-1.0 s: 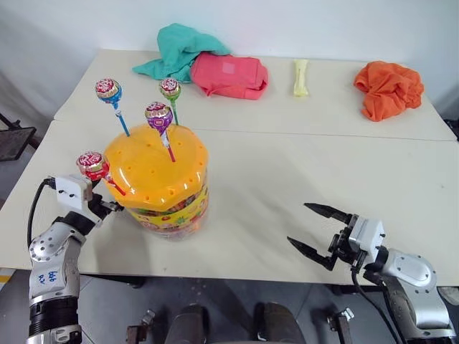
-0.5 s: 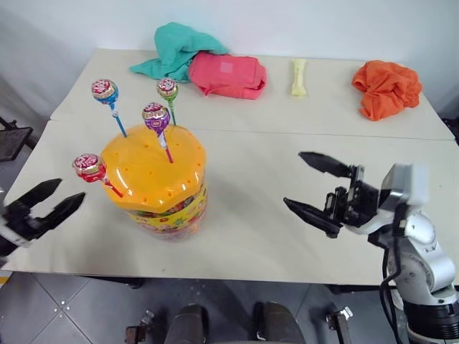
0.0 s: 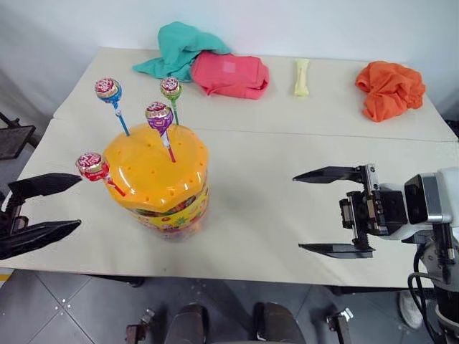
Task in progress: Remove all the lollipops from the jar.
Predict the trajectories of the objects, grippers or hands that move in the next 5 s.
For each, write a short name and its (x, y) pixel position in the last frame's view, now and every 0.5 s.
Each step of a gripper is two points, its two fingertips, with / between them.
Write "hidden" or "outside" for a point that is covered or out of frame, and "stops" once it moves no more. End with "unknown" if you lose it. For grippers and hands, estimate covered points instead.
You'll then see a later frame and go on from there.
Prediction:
red lollipop: (100, 174) (100, 174) (52, 107) (33, 130) (59, 178) (80, 216) (70, 223) (65, 227) (75, 219) (70, 223) (70, 223)
blue lollipop: (113, 105) (111, 106) (106, 108) (102, 110) (106, 109) (109, 108) (87, 110) (17, 75) (42, 208) (62, 224) (61, 225)
purple lollipop: (162, 131) (160, 132) (158, 135) (159, 133) (159, 133) (160, 133) (144, 135) (134, 140) (154, 133) (145, 135) (146, 134)
green lollipop: (171, 100) (170, 100) (166, 100) (165, 101) (167, 101) (169, 100) (153, 100) (143, 104) (162, 101) (153, 102) (154, 102)
left gripper: (82, 178)/(81, 222) (120, 176)/(116, 209) (57, 108)/(62, 112) (15, 100)/(21, 109) (18, 117)/(25, 133) (71, 118)/(77, 140) (119, 123)/(120, 133) (43, 85)/(45, 88) (47, 211)/(52, 215) (40, 208)/(53, 219) (47, 196)/(55, 217)
right gripper: (293, 179)/(298, 245) (289, 181)/(296, 244) (290, 161)/(291, 224) (291, 156)/(291, 217) (293, 151)/(291, 210) (298, 134)/(293, 193) (306, 122)/(297, 183) (307, 119)/(297, 178) (270, 147)/(263, 194) (230, 147)/(230, 198) (160, 134)/(161, 180)

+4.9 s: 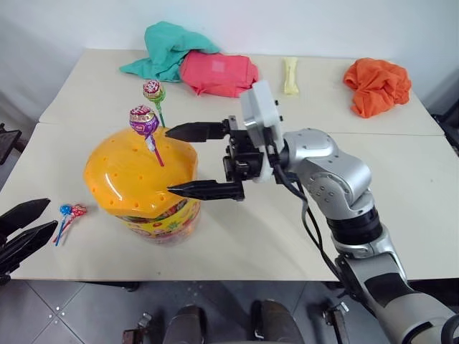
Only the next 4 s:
purple lollipop: (147, 134) (169, 124) (284, 108) (353, 193) (345, 182) hidden (337, 176) stops
green lollipop: (155, 102) (153, 102) (156, 99) (145, 102) (153, 100) (155, 98) (153, 87) (291, 128) (355, 200)
left gripper: (50, 200)/(58, 221) (43, 181)/(53, 204) (71, 174)/(79, 202) (80, 176)/(88, 205) (61, 177)/(71, 201) (49, 176)/(62, 197) (46, 168)/(61, 192) (88, 167)/(95, 201) (106, 181)/(105, 218)
right gripper: (165, 134)/(167, 189) (170, 127)/(164, 142) (278, 116)/(274, 121) (335, 182)/(332, 189) (249, 126)/(244, 150) (172, 93)/(163, 120) (145, 85)/(142, 93) (281, 128)/(279, 132) (349, 194)/(345, 203)

